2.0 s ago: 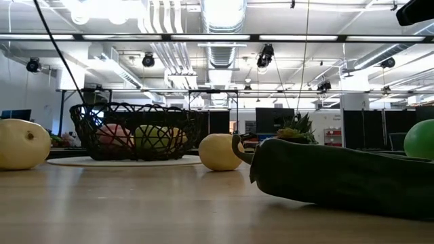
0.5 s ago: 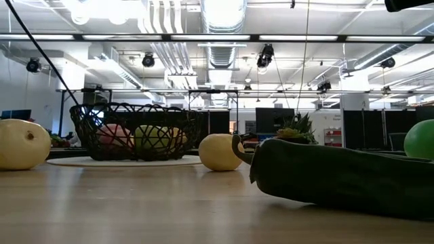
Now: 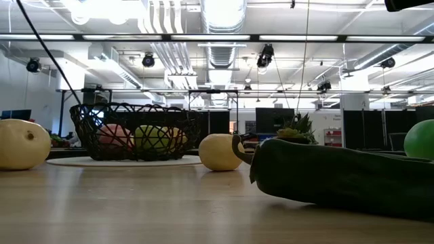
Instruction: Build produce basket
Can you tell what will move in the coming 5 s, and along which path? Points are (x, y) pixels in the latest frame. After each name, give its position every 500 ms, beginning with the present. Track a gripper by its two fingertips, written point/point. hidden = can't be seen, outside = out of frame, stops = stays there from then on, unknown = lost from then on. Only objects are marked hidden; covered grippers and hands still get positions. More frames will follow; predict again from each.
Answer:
green pear: hidden (142, 55) (117, 123) (115, 130) stops
robot's left gripper: outside (137, 20)/(137, 20) (126, 94)/(126, 94) (127, 104)/(131, 104) (132, 45)/(132, 37) (20, 87)/(13, 91) (26, 117)/(18, 125) (97, 116)/(87, 112) (102, 93)/(90, 85) (97, 133)/(47, 136) (71, 156)/(22, 168)

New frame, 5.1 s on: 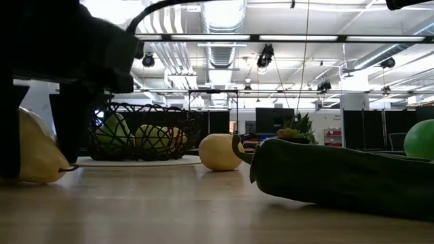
yellow pear: (28, 146) (16, 148) (15, 135) (89, 87) (144, 73) (141, 110) (141, 123) stops
robot's left gripper: (70, 160)/(19, 173) (50, 169)/(20, 178) (44, 156)/(38, 158) (156, 40)/(155, 40) (156, 54)/(157, 53) (149, 93)/(151, 93) (151, 106)/(155, 106) (150, 89)/(157, 87) (157, 43)/(160, 44) (227, 72)/(236, 74) (222, 132)/(245, 138)
robot's right gripper: (379, 43)/(379, 43) (379, 46)/(379, 46) (379, 46)/(379, 46) (379, 46)/(379, 46) (379, 50)/(379, 50) (379, 49)/(379, 49) (379, 48)/(379, 48) (379, 48)/(379, 48) (376, 58)/(376, 58) (375, 56)/(375, 56) (380, 62)/(380, 62)

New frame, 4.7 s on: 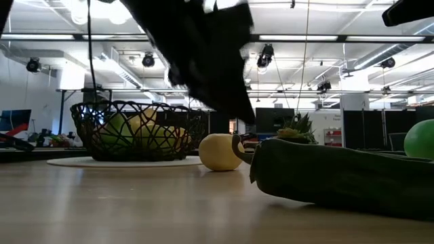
yellow lemon: (221, 152) (211, 151) (194, 135) (172, 109) (150, 83) (152, 105) (158, 127) (160, 131) stops
robot's left gripper: (232, 115)/(247, 119) (219, 130)/(243, 137) (189, 145)/(212, 155) (191, 122)/(204, 126) (153, 68)/(163, 68) (132, 117)/(144, 120) (133, 124)/(145, 130) (136, 96)/(151, 100) (159, 41)/(166, 35) (148, 58)/(155, 53) (148, 55)/(156, 49)
robot's right gripper: (376, 57)/(376, 57) (380, 63)/(380, 63) (380, 62)/(380, 62) (380, 64)/(380, 64) (380, 64)/(380, 64) (378, 62)/(378, 62) (379, 61)/(378, 61) (379, 61)/(379, 61) (402, 101)/(402, 101) (328, 133)/(308, 131) (303, 200)/(290, 183)

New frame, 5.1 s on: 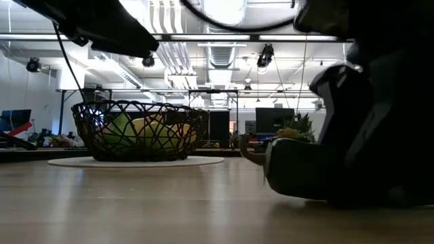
dark green chili pepper: (353, 173) (266, 102) (169, 53) (177, 107) (172, 123) stops
robot's left gripper: (148, 53)/(156, 46) (105, 7)/outside (79, 2)/outside (75, 2)/outside (77, 0)/outside (77, 17)/outside (80, 36)/(67, 2) (96, 43)/(93, 20) (97, 52)/(93, 30) (96, 59)/(91, 41) (96, 59)/(90, 41)
robot's right gripper: (308, 221)/(293, 200) (230, 132)/(231, 127) (162, 44)/(166, 48) (168, 94)/(173, 97) (171, 92)/(183, 96) (223, 62)/(228, 63) (373, 97)/(375, 97) (407, 125)/(388, 120) outside/(391, 145) outside/(401, 156) outside/(421, 165)

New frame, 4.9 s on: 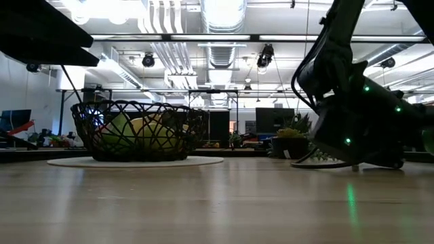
green apple: (433, 140) (433, 141) (416, 139) (293, 100) (239, 72) (225, 54) (220, 41) (218, 34) (215, 43) (211, 54) (216, 57)
robot's left gripper: (96, 59)/(91, 41) (96, 60)/(89, 41) (96, 60)/(89, 41) (96, 59)/(89, 40) (156, 11)/(156, 3) (198, 25)/(207, 20) (210, 25)/(216, 30) (215, 15)/(220, 25) (222, 26)/(225, 47) (212, 27)/(211, 43) (181, 37)/(169, 48)
robot's right gripper: outside/(418, 164) outside/(423, 165) (431, 166)/(399, 159) (262, 111)/(253, 119) (241, 51)/(229, 72) (218, 6)/(196, 34) (219, 6)/(197, 33) (219, 5)/(197, 33) (213, 13)/(194, 39) (208, 17)/(192, 44) (212, 49)/(202, 71)

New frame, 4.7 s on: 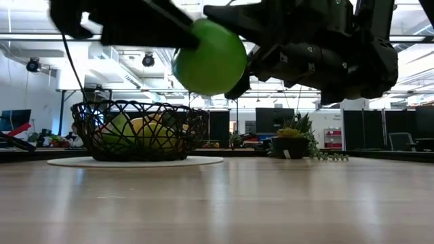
green apple: (210, 57) (220, 57) (230, 57) (230, 44) (227, 49) (210, 61) (176, 64) (138, 75) (119, 107) (123, 117) (119, 121)
robot's left gripper: (202, 36)/(195, 46) (177, 56)/(174, 72) (200, 75)/(221, 78) (225, 65)/(245, 58) (228, 66)/(243, 59) (211, 90)/(222, 87) (173, 67)/(180, 66) (130, 82)/(142, 81) (106, 108)/(120, 113) (118, 121)/(131, 128) (111, 102)/(125, 107)
robot's right gripper: (203, 29)/(190, 54) (222, 52)/(211, 74) (220, 34)/(208, 57) (221, 28)/(208, 50) (218, 43)/(205, 62) (216, 60)/(203, 80) (243, 86)/(243, 98) (259, 103)/(259, 108) (258, 128)/(258, 128) stops

